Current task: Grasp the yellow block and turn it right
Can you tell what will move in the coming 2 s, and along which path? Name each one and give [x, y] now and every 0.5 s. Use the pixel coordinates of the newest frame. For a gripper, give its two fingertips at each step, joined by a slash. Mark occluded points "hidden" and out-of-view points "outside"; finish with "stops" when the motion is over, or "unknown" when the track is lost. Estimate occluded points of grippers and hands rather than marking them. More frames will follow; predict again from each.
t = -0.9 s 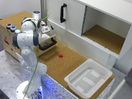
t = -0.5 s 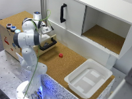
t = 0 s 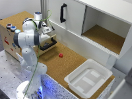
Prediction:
yellow block: hidden hidden [37, 36] [38, 37] [40, 38]
gripper: [41, 35]/[38, 36] [40, 34]/[38, 35] [39, 34]/[36, 35] [41, 35]/[38, 35] [43, 37]/[40, 36]

